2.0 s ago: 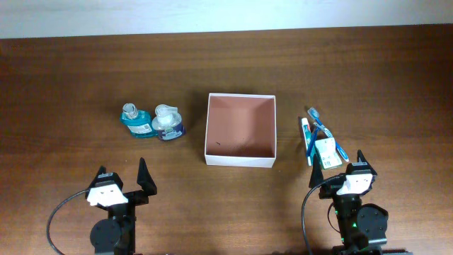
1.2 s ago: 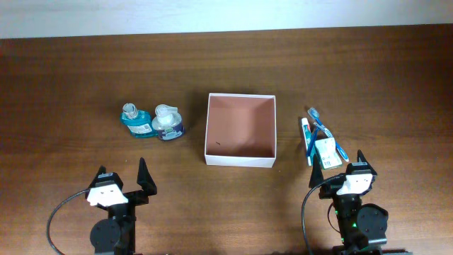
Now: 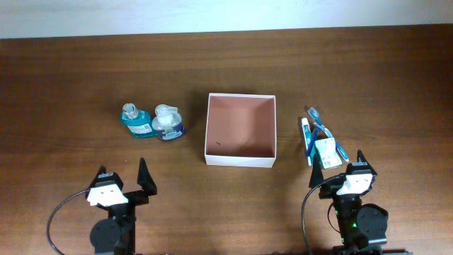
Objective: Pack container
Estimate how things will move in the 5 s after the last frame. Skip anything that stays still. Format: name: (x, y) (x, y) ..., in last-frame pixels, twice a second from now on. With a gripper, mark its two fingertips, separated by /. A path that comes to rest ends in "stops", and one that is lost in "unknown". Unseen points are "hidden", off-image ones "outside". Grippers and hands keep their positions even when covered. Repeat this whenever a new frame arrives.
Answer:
teal mouthwash bottle: (137, 123) (137, 123) (137, 123) (137, 123) (137, 123) (137, 123) (137, 123) (137, 123) (137, 123) (135, 126) (123, 107)
robot's left gripper: (106, 167)/(142, 159) (120, 155)/(158, 160) (101, 125)/(146, 131) (104, 107)/(144, 109) (113, 101)/(147, 102) (115, 104)/(146, 105) (122, 108)/(147, 108) (127, 110)/(144, 110) (130, 110)/(140, 110) (126, 112)/(136, 112) (109, 94)/(120, 93)

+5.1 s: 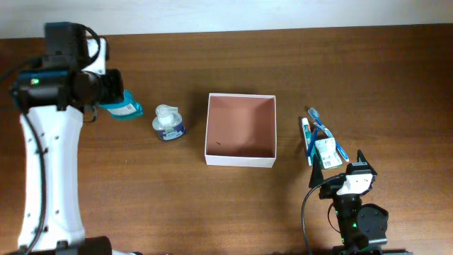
teal mouthwash bottle: (120, 103) (153, 94) (206, 95) (228, 95) (228, 98) (224, 99) (226, 96) (224, 97) (224, 101) stops
robot's left gripper: (105, 88)/(116, 87) (141, 68)/(153, 68) (195, 68)/(207, 70) (221, 72)/(232, 73) (220, 74)/(231, 76) (220, 77)/(230, 78) (223, 74)/(233, 76) (222, 76)/(232, 77) (222, 81)/(232, 83) (220, 81)/(230, 83) (215, 83)/(229, 85)

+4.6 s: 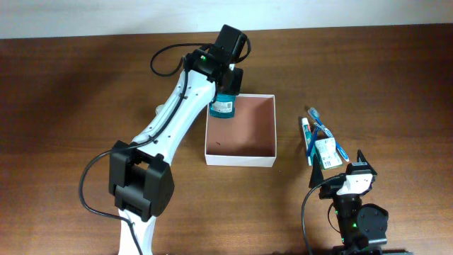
robot's left gripper: (218, 81)/(230, 83) (214, 83)/(230, 85) (216, 70)/(232, 73) (173, 65)/(199, 68) (161, 85)/(188, 89) (145, 95)/(170, 93) (158, 106)/(180, 103) (156, 107)/(184, 103) (156, 112)/(186, 108) (155, 113)/(184, 110) (151, 117)/(180, 112)

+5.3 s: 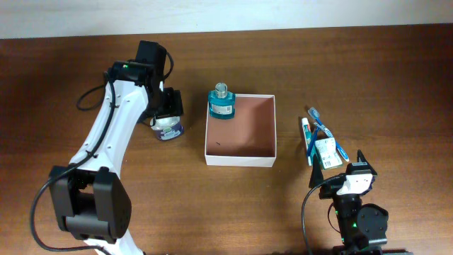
clear soap pump bottle with blue label: (166, 124) (166, 124) (166, 124) (166, 124) (163, 124) (158, 126) (162, 126) (173, 121) (188, 123) (211, 124) (220, 125)
robot's left gripper: (147, 117)/(176, 112) (146, 117)/(178, 112) (143, 117)/(177, 111) (139, 119)/(174, 113) (147, 118)/(164, 115) (150, 117)/(161, 115) (148, 116)/(159, 115) (153, 109)/(167, 107) (175, 105)/(190, 105) (202, 101)/(216, 103) (208, 98)/(222, 101)

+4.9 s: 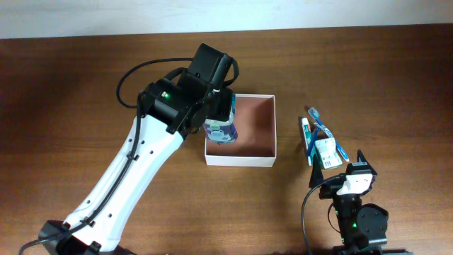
clear soap pump bottle with blue label: (219, 125) (224, 121) (224, 121) (223, 122) (222, 124) (223, 126) (224, 129) (226, 130) stops
robot's left gripper: (208, 98)/(222, 101) (213, 98)/(227, 100) (213, 99)/(227, 101) (212, 101)/(226, 103) (212, 106)/(225, 108) (211, 109)/(224, 111) (210, 111)/(225, 113) (210, 111)/(230, 115) (216, 116)/(236, 121) stops

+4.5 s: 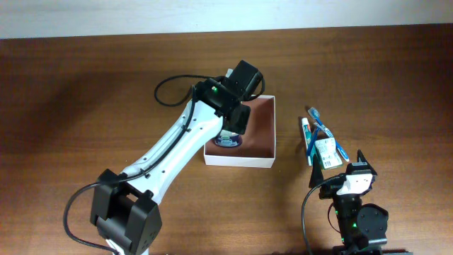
clear soap pump bottle with blue label: (228, 132) (227, 133) (227, 135) (223, 139) (220, 139) (217, 140) stops
robot's left gripper: (216, 115)/(238, 122) (215, 113)/(238, 123) (215, 117)/(236, 126) (209, 126)/(230, 136) (202, 132)/(223, 140) (194, 134)/(216, 141) (187, 139)/(209, 145) (193, 138)/(215, 144) (204, 122)/(228, 125) (124, 97)/(160, 88) (110, 98)/(149, 86)

